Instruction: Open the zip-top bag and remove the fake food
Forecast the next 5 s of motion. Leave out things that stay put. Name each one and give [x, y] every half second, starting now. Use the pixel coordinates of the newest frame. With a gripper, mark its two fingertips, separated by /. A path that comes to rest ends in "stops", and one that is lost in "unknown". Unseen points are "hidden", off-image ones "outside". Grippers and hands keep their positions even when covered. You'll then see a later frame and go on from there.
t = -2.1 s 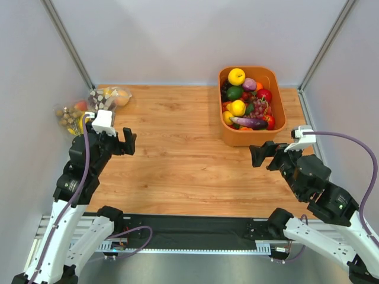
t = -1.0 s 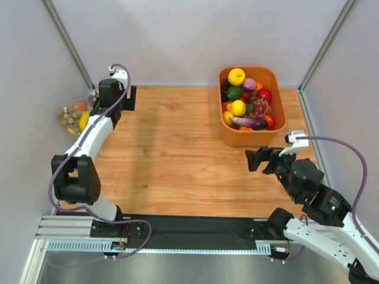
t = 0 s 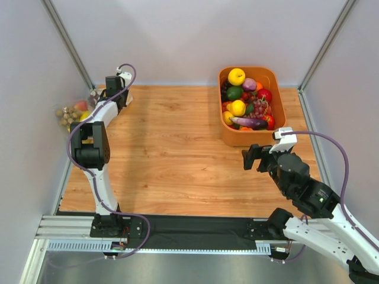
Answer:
clear polka-dot zip-top bag: [110, 99] [128, 122] [146, 145] [161, 167] [163, 180] [164, 187] [167, 189] [167, 191] [177, 188] [182, 188] [185, 188]
fake orange with leaf: hidden hidden hidden [177, 165] [180, 179] [181, 187] [183, 191] [184, 193] [192, 192] [197, 192] [199, 193]
dark purple fake grapes: [102, 102] [122, 125] [142, 149] [160, 170] [163, 183] [164, 190] [165, 193] [165, 194] [175, 194] [179, 193] [181, 193]
robot's left gripper: [119, 100]/[119, 100] [125, 106]/[125, 106] [153, 116]/[153, 116] [170, 144]/[170, 144] [178, 164]/[178, 164] [181, 172]/[181, 172] [181, 172]/[181, 172] [182, 165]/[181, 175] [180, 166]/[179, 180] [180, 168]/[180, 180] [181, 174]/[181, 174]
robot's right gripper: [243, 151]/[267, 147] [242, 151]/[265, 147] [227, 165]/[245, 151] [205, 184]/[211, 162] [189, 183]/[191, 163] [179, 181]/[181, 163] [170, 188]/[173, 174] [175, 183]/[175, 183] [183, 180]/[183, 180] [188, 176]/[188, 176] [189, 179]/[190, 176]

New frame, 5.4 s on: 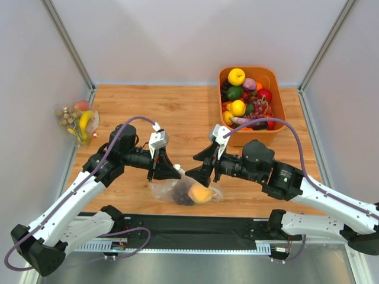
clear polka-dot zip-top bag: [187, 189] [187, 189] [187, 189] [187, 189] [187, 189] [185, 187] [181, 184] [176, 176] [171, 171] [176, 173] [183, 180]
fake orange with leaf: [201, 193] [201, 193] [201, 193] [200, 194] [200, 195] [197, 192] [192, 188] [185, 182] [179, 177] [184, 175] [191, 185]
dark purple fake grapes: [183, 193] [183, 193] [183, 193] [183, 194] [182, 194] [180, 193] [178, 192] [173, 188] [169, 183] [170, 175] [176, 184]
yellow fake fruit: hidden hidden hidden [204, 198] [203, 198] [200, 199] [196, 199] [190, 194] [186, 188] [189, 181] [197, 191]
robot's left gripper: [181, 177]/[181, 177] [182, 177]/[182, 177] [182, 177]/[182, 177] [182, 177]/[182, 177] [182, 174]/[182, 174] [181, 170]/[181, 170] [175, 161]/[175, 161] [162, 150]/[162, 150] [157, 147]/[157, 147] [171, 157]/[171, 157] [175, 164]/[175, 164]
robot's right gripper: [185, 172]/[192, 158] [175, 171]/[179, 164] [175, 168]/[177, 165] [177, 167]/[177, 167] [180, 171]/[180, 170] [183, 173]/[183, 173] [190, 180]/[191, 179] [197, 187]/[197, 187] [201, 191]/[202, 191] [196, 179]/[206, 167] [182, 175]/[192, 164]

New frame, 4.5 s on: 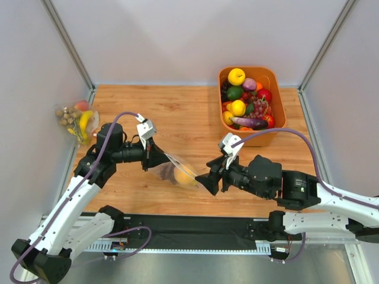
clear polka-dot zip-top bag: [176, 173] [184, 180] [184, 181] [184, 181] [184, 181] [186, 177] [187, 172] [187, 168] [186, 168] [183, 173] [185, 175]
fake orange with leaf: [185, 175] [191, 186] [191, 186] [191, 187] [191, 187] [191, 183] [189, 178] [188, 177] [190, 175] stops
dark purple fake grapes: [171, 175] [177, 185] [177, 185] [177, 185] [177, 185] [178, 182] [184, 172] [187, 169] [186, 171] [174, 185] [173, 185]
yellow fake fruit: [189, 180] [198, 192] [197, 192] [197, 193] [196, 192] [197, 188] [198, 184] [198, 182] [195, 183] [186, 190] [185, 192]
robot's left gripper: [172, 158]/[172, 158] [175, 164]/[175, 164] [176, 165]/[176, 165] [176, 166]/[176, 166] [176, 163]/[177, 168] [159, 144]/[166, 152] [169, 149]/[175, 158] [175, 158]/[175, 158] [174, 160]/[174, 160] [181, 157]/[181, 157] [182, 160]/[182, 160]
robot's right gripper: [195, 177]/[205, 165] [182, 175]/[192, 164] [188, 169]/[198, 160] [187, 170]/[195, 162] [186, 172]/[186, 172] [191, 154]/[191, 154] [186, 150]/[186, 150] [190, 145]/[190, 145] [202, 144]/[202, 144] [203, 153]/[203, 153] [203, 162]/[217, 157]

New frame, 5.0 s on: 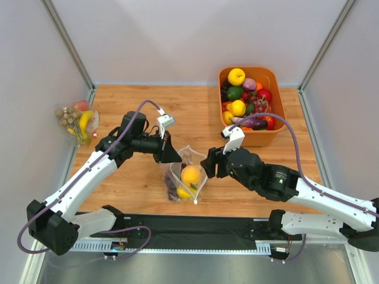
clear polka-dot zip-top bag: [185, 175] [185, 175] [184, 175] [181, 177] [177, 179] [177, 179] [178, 178] stops
fake orange with leaf: [191, 176] [191, 176] [191, 176] [190, 176] [189, 175] hidden [194, 171] [202, 170] [223, 162] [242, 132] [262, 119]
dark purple fake grapes: [173, 185] [173, 185] [172, 185] [168, 185] [164, 185] stops
robot's right gripper: [202, 162]/[215, 157] [181, 169]/[193, 163] [184, 171]/[198, 165] [179, 173]/[196, 166] [175, 175]/[192, 168] [180, 177]/[193, 171] [188, 173]/[201, 168] [198, 174]/[212, 169] [218, 166]/[233, 163] [238, 128]/[253, 128] [258, 117]/[273, 120]

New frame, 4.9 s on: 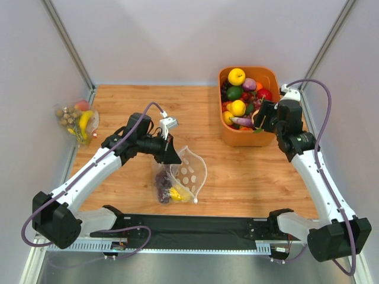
clear polka-dot zip-top bag: [179, 176] [179, 176] [179, 176] [179, 176] [179, 176] [179, 176] [179, 176] [178, 177] [177, 179] [173, 182] [168, 185]
fake orange with leaf: [262, 119] [268, 121] [272, 121] stops
yellow fake fruit: [179, 194] [179, 194] [179, 194] [179, 194] [179, 194] [179, 194] [179, 194] [179, 194] [178, 194] [175, 196] [169, 197]
robot's right gripper: [257, 117]/[272, 120] [261, 117]/[276, 120] [261, 116]/[280, 120] [266, 110]/[289, 115] [253, 123]/[271, 126] [209, 148]/[226, 144] [187, 166]/[201, 160] [182, 171]/[196, 165] [179, 179]/[193, 173] [176, 188]/[190, 180] [170, 193]/[184, 185]

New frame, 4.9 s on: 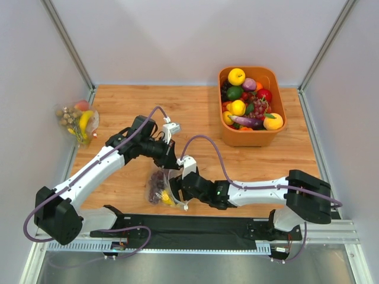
clear polka-dot zip-top bag: [168, 185] [167, 186] [170, 188] [169, 188] [170, 187] [170, 187] [170, 188] [171, 188] [171, 188] [177, 186] [178, 186]
dark purple fake grapes: [156, 187] [155, 186] [157, 188] [157, 187] [160, 187] [162, 186] [163, 185] [163, 185] [163, 185] [166, 184] [167, 184]
robot's left gripper: [181, 168]/[181, 168] [181, 169]/[181, 169] [185, 169]/[185, 169] [178, 166]/[182, 171] [149, 162]/[166, 168] [153, 176]/[168, 177] [163, 182]/[164, 182] [151, 177]/[165, 179] [149, 187]/[162, 187] [162, 189]/[162, 189] [163, 190]/[163, 190]
robot's right gripper: [170, 193]/[185, 185] [170, 191]/[186, 184] [174, 191]/[191, 184] [172, 195]/[188, 186] [175, 199]/[190, 190] [175, 198]/[190, 189] [174, 198]/[189, 189] [177, 198]/[192, 190] [176, 198]/[192, 190] [176, 195]/[192, 188] [177, 190]/[193, 184]

